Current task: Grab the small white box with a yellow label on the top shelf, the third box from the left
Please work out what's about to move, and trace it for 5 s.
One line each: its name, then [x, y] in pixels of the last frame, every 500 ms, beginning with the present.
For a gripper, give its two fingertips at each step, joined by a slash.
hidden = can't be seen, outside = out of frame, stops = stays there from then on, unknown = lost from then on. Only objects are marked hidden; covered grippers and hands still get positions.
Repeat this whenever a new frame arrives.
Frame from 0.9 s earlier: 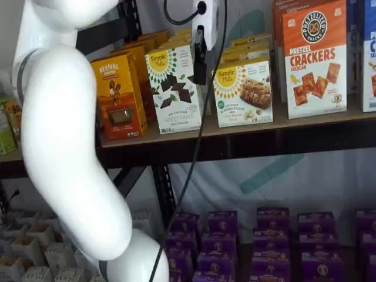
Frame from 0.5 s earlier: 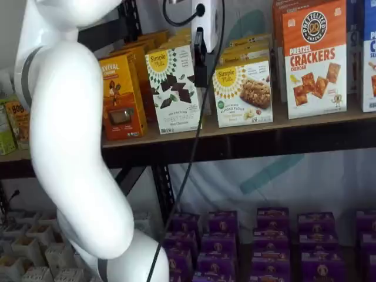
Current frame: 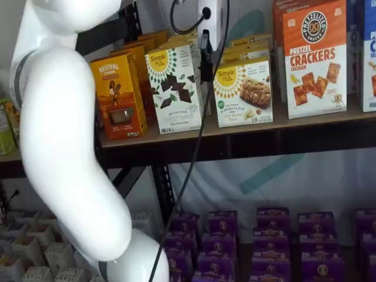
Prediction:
white and yellow snack bar box: [243, 93] [243, 93] [243, 93] [243, 93] [243, 93] [242, 93] [241, 93] [241, 93] [241, 93] [235, 97] [226, 104]
gripper: [207, 80]/[214, 60] [219, 84]/[225, 64] [224, 88]/[229, 71] [225, 92]/[230, 77] [224, 93]/[229, 78] [225, 91]/[229, 77] [226, 90]/[229, 79] [226, 90]/[229, 81] [227, 90]/[228, 83] [221, 91]/[223, 84] [208, 98]/[211, 92]

